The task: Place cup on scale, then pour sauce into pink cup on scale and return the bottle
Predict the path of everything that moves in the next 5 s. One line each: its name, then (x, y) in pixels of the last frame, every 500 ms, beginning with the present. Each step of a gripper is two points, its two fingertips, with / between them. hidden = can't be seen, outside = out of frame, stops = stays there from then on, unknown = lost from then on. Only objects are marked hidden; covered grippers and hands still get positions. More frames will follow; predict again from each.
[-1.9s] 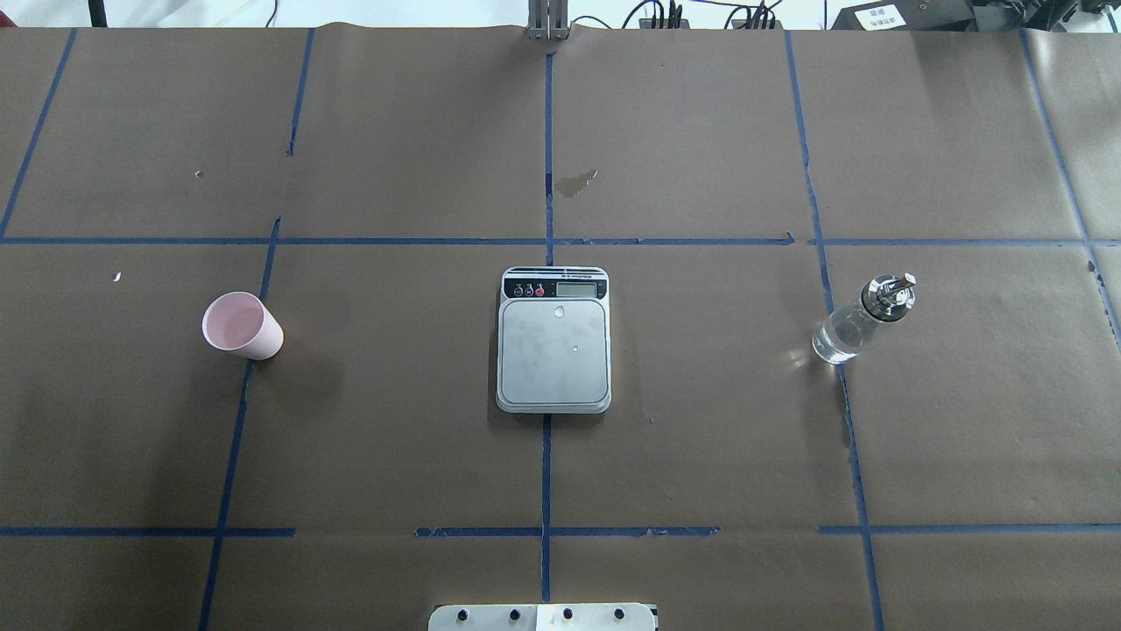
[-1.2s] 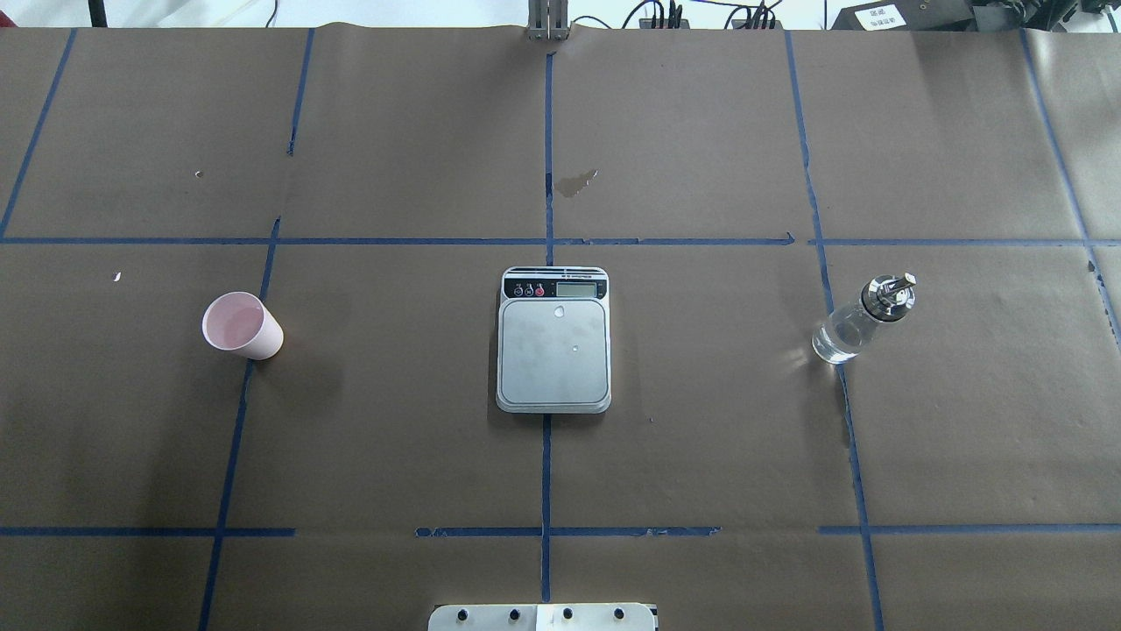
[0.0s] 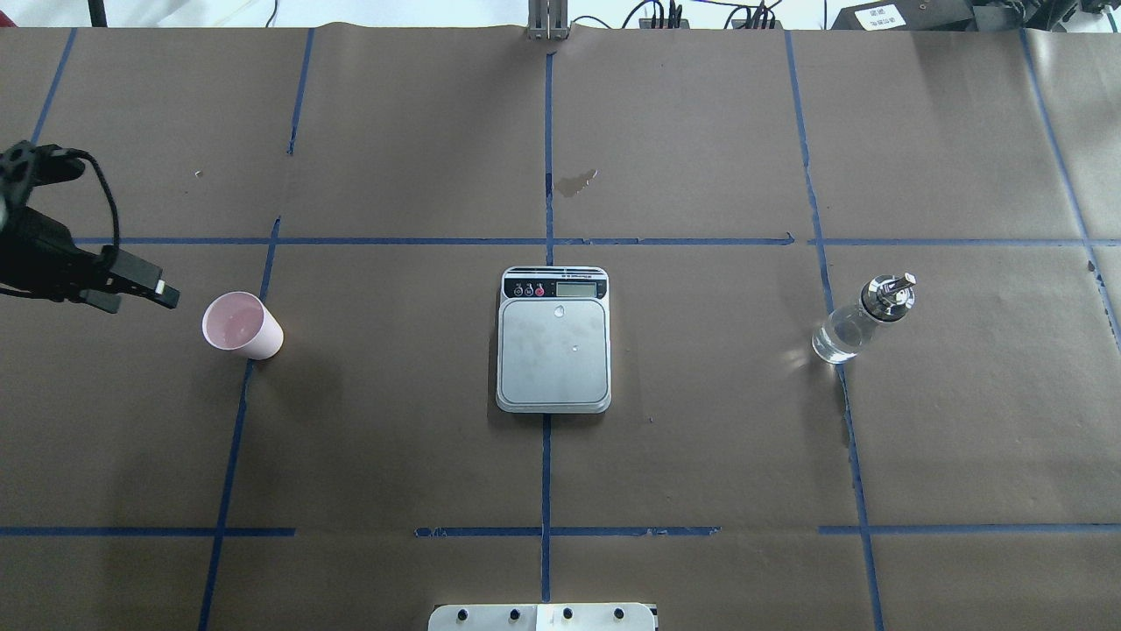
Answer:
pink cup: (243, 326) (243, 326) (245, 327) (297, 322) (393, 312) (488, 301) (541, 304) (552, 321) stops
robot's left gripper: (115, 304)/(170, 301) (170, 313)/(229, 311) (198, 338)/(244, 339) (232, 332)/(234, 332) (336, 268)/(339, 268) (463, 293)/(466, 292) (527, 329)/(530, 328) (531, 340)/(533, 339) (526, 343)/(555, 333) (509, 321)/(569, 301) (387, 221)/(448, 204)
robot's right gripper: outside outside outside outside (1094, 189)/outside (973, 151)/(1033, 156) (961, 162)/(1021, 168) (947, 184)/(1008, 191) (927, 235)/(989, 239) (918, 316)/(986, 308) (897, 366)/(969, 361)

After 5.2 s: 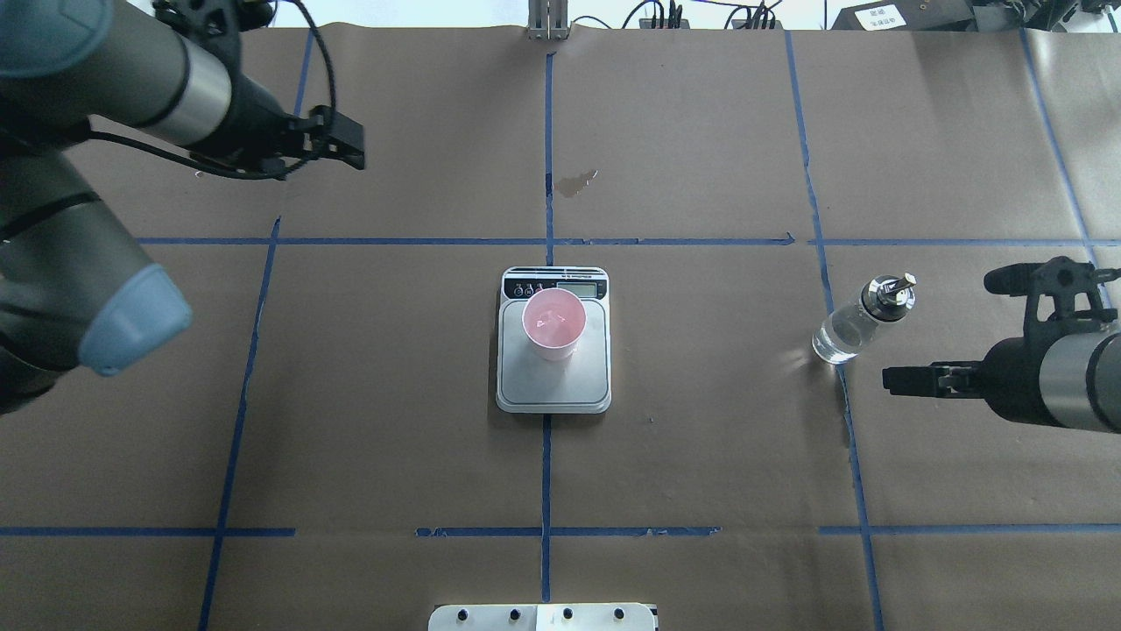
robot's left gripper: (297, 175)/(365, 166) (96, 109)/(172, 123) (26, 105)/(103, 129) outside/(70, 133) outside/(54, 128) stops
robot's right gripper: (886, 378)/(957, 376) (859, 386)/(929, 385) (851, 376)/(922, 373) (859, 376)/(925, 372) (841, 373)/(907, 366) (838, 367)/(903, 360) (834, 347)/(900, 342) (832, 338)/(898, 333) (825, 327)/(890, 324) (812, 324)/(875, 319) (822, 306)/(868, 302)

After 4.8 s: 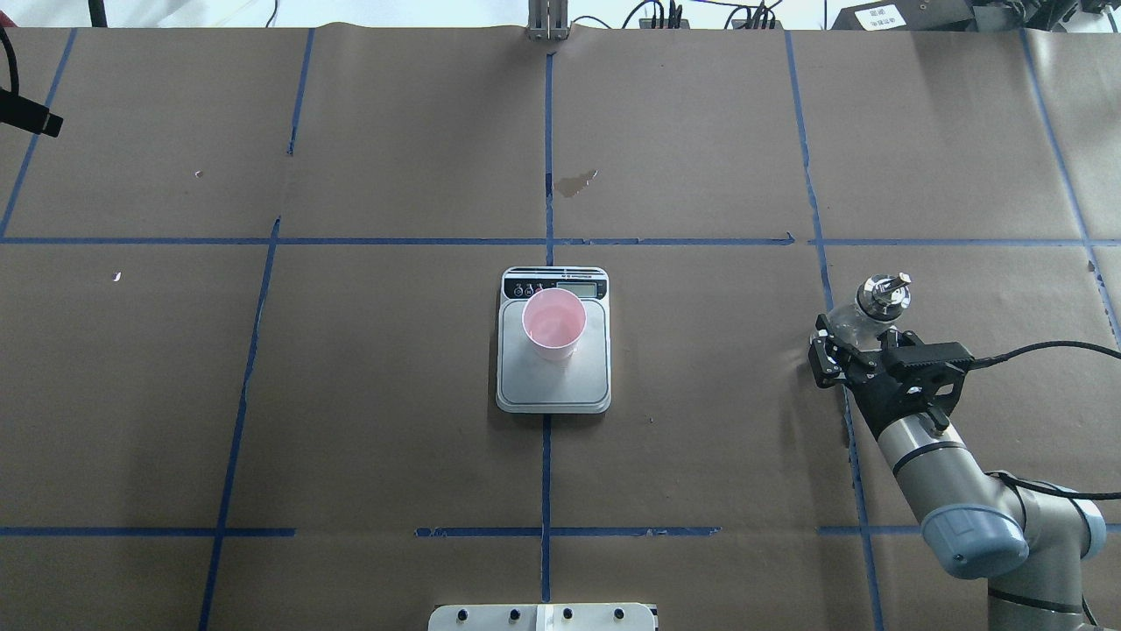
clear glass bottle with metal spout: (860, 319) (850, 295) (814, 269) (707, 242) (668, 261) (673, 271) (684, 280) (682, 273) (684, 259) (685, 251) (688, 250)
robot's right gripper: (817, 319)/(871, 315) (823, 284)/(871, 278) (783, 280)/(833, 267) (697, 266)/(745, 247) (673, 276)/(713, 248) (694, 292)/(720, 260) (702, 285)/(717, 251) (705, 273)/(711, 238) (710, 254)/(703, 219) (714, 244)/(701, 210) (717, 242)/(704, 208)

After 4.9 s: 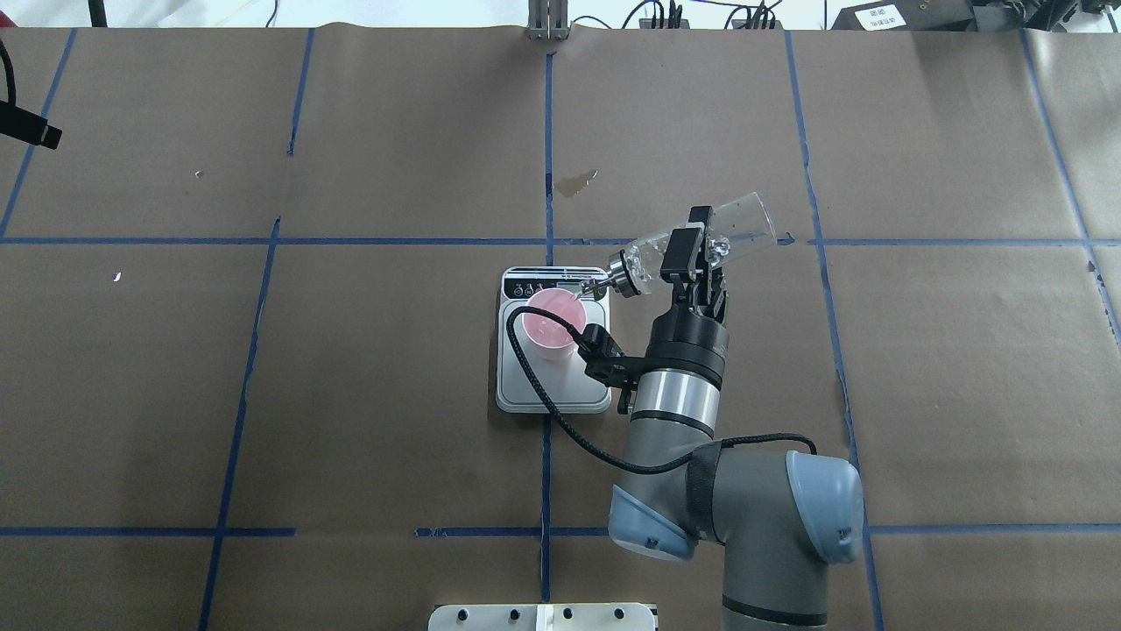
clear glass bottle with metal spout: (687, 249) (698, 257) (692, 275) (745, 275) (790, 284) (826, 300) (852, 313) (848, 319) (845, 324) (843, 330) (841, 336)
robot's right gripper: (717, 242)/(704, 208) (717, 255)/(727, 221) (687, 284)/(731, 264) (720, 286)/(775, 279) (777, 295)/(830, 299) (803, 302)/(851, 306) (809, 307)/(857, 311) (805, 314)/(853, 317) (803, 322)/(850, 326) (806, 326)/(853, 329) (798, 335)/(866, 338)

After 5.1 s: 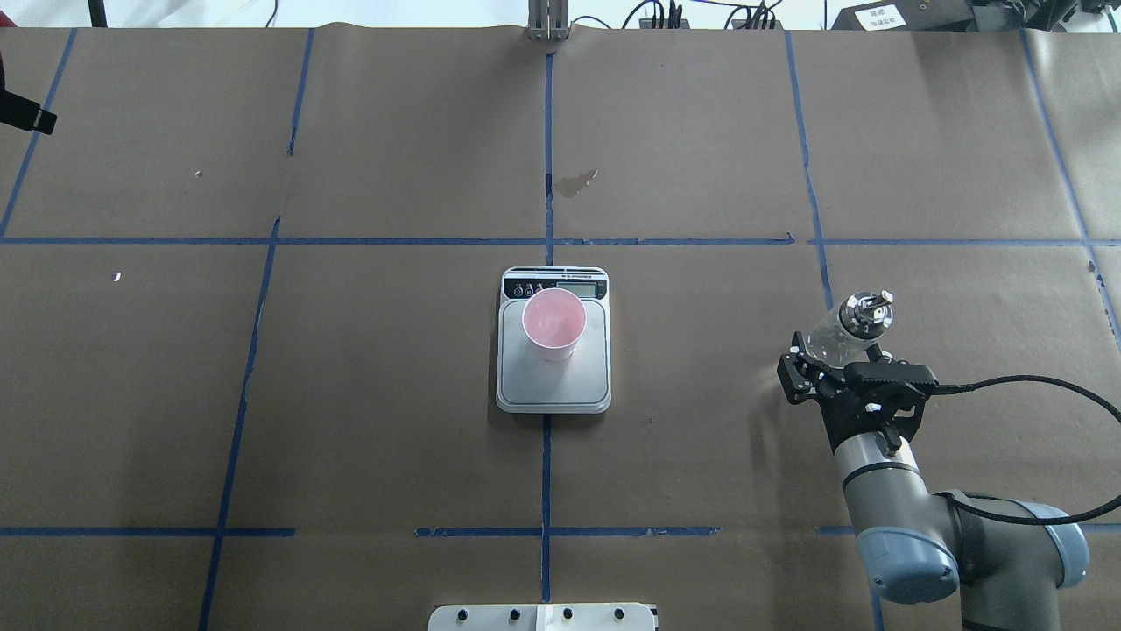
robot's left gripper: outside/(48, 123) outside/(47, 122) outside/(41, 119) outside/(32, 113) outside/(31, 112) outside/(41, 119) outside/(45, 127) outside outside outside outside
robot's right gripper: (797, 336)/(864, 340) (788, 361)/(854, 363) (831, 390)/(900, 389) (909, 404)/(977, 401) (945, 374)/(1010, 370) (977, 269)/(1042, 264) (1064, 112)/outside outside outside outside outside

